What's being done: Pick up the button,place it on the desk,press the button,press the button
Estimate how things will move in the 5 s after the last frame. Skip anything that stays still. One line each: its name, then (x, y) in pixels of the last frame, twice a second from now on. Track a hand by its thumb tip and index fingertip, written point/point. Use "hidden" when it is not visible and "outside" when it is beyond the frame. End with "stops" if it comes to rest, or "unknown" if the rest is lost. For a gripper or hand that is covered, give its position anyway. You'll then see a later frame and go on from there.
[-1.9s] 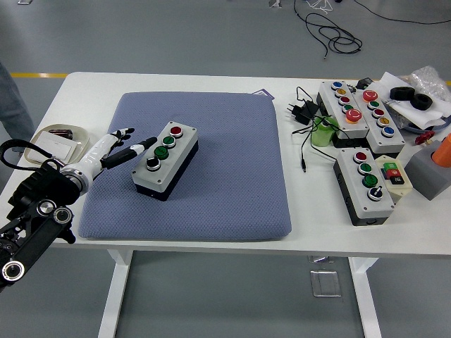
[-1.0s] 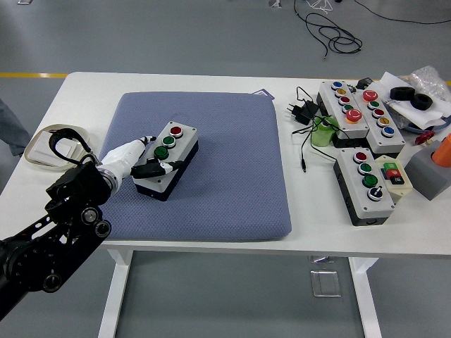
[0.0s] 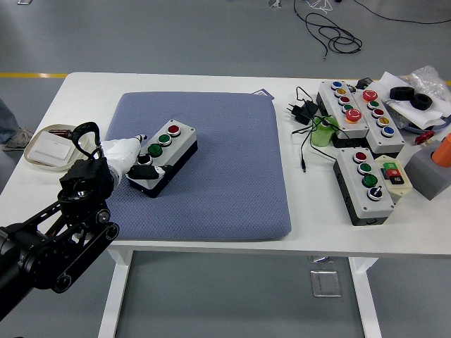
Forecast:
grey push-button control box: (162, 158) (162, 155) (184, 155) (207, 163) (215, 165) (215, 175) (211, 178) (207, 180) (204, 182) stops
white and black robot hand: (171, 168)/(146, 137) (166, 166)/(144, 138) (184, 167)/(169, 135) (199, 179)/(198, 140) (204, 183)/(211, 142) (202, 191)/(214, 151) (198, 193)/(209, 154) (194, 195)/(205, 157) (192, 197)/(203, 159) (191, 197)/(202, 160) (186, 204)/(202, 162)

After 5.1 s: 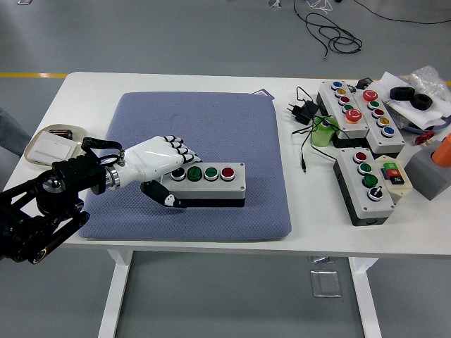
white and black robot hand: (185, 206)/(202, 162) (188, 203)/(202, 152) (201, 185)/(213, 127) (222, 163)/(227, 103) (228, 170)/(219, 154) (224, 180)/(216, 168) (221, 183)/(212, 169) (221, 173)/(213, 160) (240, 179)/(235, 164) (237, 183)/(230, 170) (230, 189)/(224, 171)

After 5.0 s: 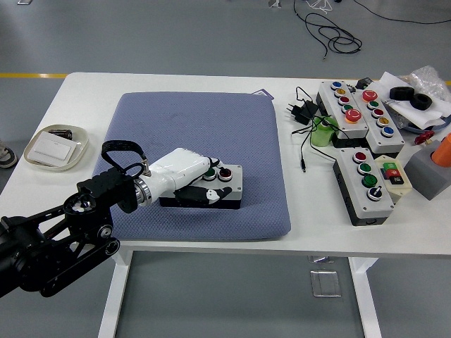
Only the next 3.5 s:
white and black robot hand: (230, 189)/(224, 171) (218, 134)/(212, 120) (168, 102)/(165, 92) (136, 98)/(142, 99) (124, 97)/(134, 102) (121, 98)/(133, 104) (117, 98)/(129, 104) (115, 99)/(127, 105)

